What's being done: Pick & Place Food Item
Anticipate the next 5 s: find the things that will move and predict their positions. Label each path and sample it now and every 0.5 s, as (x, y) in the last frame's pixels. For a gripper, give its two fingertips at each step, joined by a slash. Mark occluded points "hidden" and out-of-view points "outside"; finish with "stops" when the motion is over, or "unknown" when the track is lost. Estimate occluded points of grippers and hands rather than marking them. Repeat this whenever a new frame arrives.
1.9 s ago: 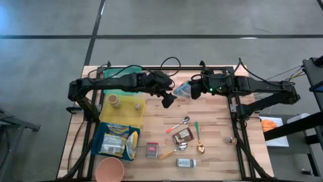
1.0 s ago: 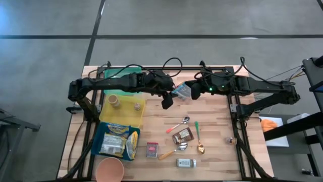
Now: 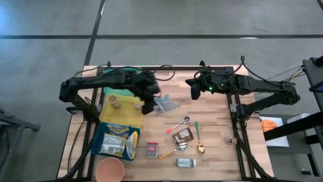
clear and blue snack bag: (165, 104) (127, 119) (111, 135) (113, 142) stops
robot's left gripper: (157, 103)/(157, 104) (121, 116)/(120, 117) (107, 131)/(107, 132) (111, 140)/(111, 140) (111, 137)/(111, 139) (110, 136)/(111, 142) (121, 126)/(121, 134) (131, 118)/(130, 126) (139, 116)/(139, 125) (147, 114)/(147, 122) (147, 114)/(147, 122)
robot's right gripper: (185, 82)/(185, 82) (186, 81)/(186, 81) (186, 81)/(186, 81) (185, 83)/(185, 83) (189, 88)/(189, 88) (187, 103)/(189, 101) (196, 116)/(200, 111) (218, 134)/(219, 126) (231, 142)/(231, 133) (231, 143)/(232, 135) (233, 143)/(234, 136)

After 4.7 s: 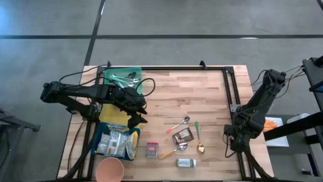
small spice jar: hidden hidden hidden hidden (221, 143) (209, 134) (196, 125) (182, 116) (169, 110) (164, 111) (163, 111)
robot's left gripper: (147, 114)/(147, 122) (147, 114)/(147, 122) (147, 114)/(148, 122) (147, 114)/(148, 122) (150, 110)/(150, 118) (159, 102)/(159, 110) (166, 97)/(167, 106) (164, 99)/(164, 107) (164, 106)/(164, 115) (161, 110)/(160, 118) (162, 109)/(161, 118)
robot's right gripper: (232, 142)/(233, 134) (233, 143)/(234, 135) (232, 142)/(233, 135) (231, 145)/(232, 139) (220, 148)/(221, 143) (205, 138)/(207, 133) (185, 116)/(188, 110) (177, 115)/(179, 109) (167, 117)/(168, 111) (161, 121)/(162, 115) (160, 121)/(161, 115)

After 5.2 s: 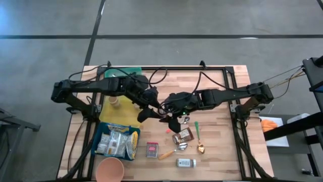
robot's left gripper: (163, 110)/(161, 118) (163, 111)/(162, 119) (162, 114)/(161, 119) (160, 117)/(158, 122) (148, 107)/(147, 113) (127, 103)/(131, 106) (126, 100)/(131, 102) (130, 104)/(134, 107) (132, 108)/(136, 111) (136, 113)/(138, 118) (138, 113)/(140, 117)
robot's right gripper: (160, 121)/(160, 114) (160, 121)/(160, 115) (160, 121)/(160, 115) (159, 123)/(160, 112) (163, 124)/(164, 112) (164, 121)/(166, 110) stops

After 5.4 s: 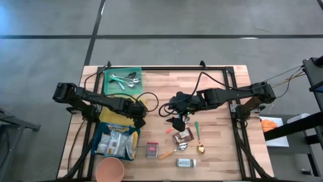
reddish-brown food packet: (183, 136) (183, 136) (183, 136) (183, 136) (183, 136) (183, 136) hidden hidden hidden (175, 119) (180, 102)
robot's left gripper: (138, 113)/(140, 117) (136, 113)/(141, 120) (135, 112)/(140, 119) (140, 110)/(144, 117) (143, 112)/(147, 119) (139, 112)/(143, 120) (139, 112)/(142, 119) (139, 112)/(142, 119) (138, 112)/(142, 120) (139, 112)/(142, 119) (155, 101)/(158, 107)
robot's right gripper: (167, 121)/(168, 110) (167, 121)/(169, 110) (177, 122)/(181, 112) (184, 140)/(185, 129) (179, 138)/(180, 127) (178, 143)/(177, 131) (179, 145)/(177, 134) (178, 143)/(176, 133) (177, 140)/(176, 135) (173, 134)/(173, 133) (172, 100)/(173, 99)

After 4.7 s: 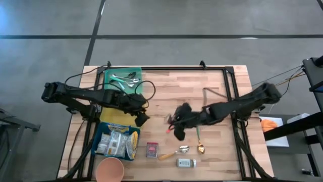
reddish-brown food packet: (175, 119) (184, 90) (174, 78) (164, 78) (163, 78) (164, 76) (165, 77) (164, 78) (162, 80) (152, 86) (137, 95)
robot's left gripper: (146, 111)/(149, 118) (160, 92)/(160, 97) (157, 80)/(152, 82) (153, 81)/(144, 84) (157, 85)/(149, 90) (158, 78)/(152, 85) (164, 77)/(158, 84) (163, 84)/(161, 86) (160, 87)/(160, 87) (147, 92)/(147, 92) (129, 93)/(129, 93)
robot's right gripper: (169, 123)/(169, 121) (176, 86)/(177, 85) (170, 71)/(171, 70) (160, 72)/(160, 70) (160, 72)/(159, 70) (163, 71)/(163, 69) (163, 71)/(163, 69) (162, 72)/(162, 71) (162, 75)/(161, 72) (162, 79)/(159, 70) (151, 79)/(152, 72)

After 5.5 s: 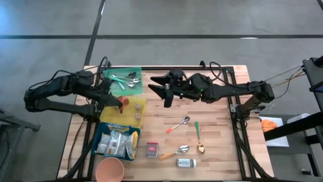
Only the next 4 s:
reddish-brown food packet: (122, 104) (126, 105) (128, 109) (128, 109) (128, 107) (128, 105) stops
robot's left gripper: (123, 104)/(123, 104) (120, 107)/(120, 107) (125, 113)/(125, 113) (121, 112)/(121, 112) (121, 111)/(121, 111) (127, 106)/(127, 106) stops
robot's right gripper: (149, 85)/(151, 78) (150, 94)/(153, 89) (157, 103)/(160, 98) (165, 105)/(169, 99) (166, 107)/(169, 100) (169, 104)/(173, 98) (177, 101)/(180, 94) stops

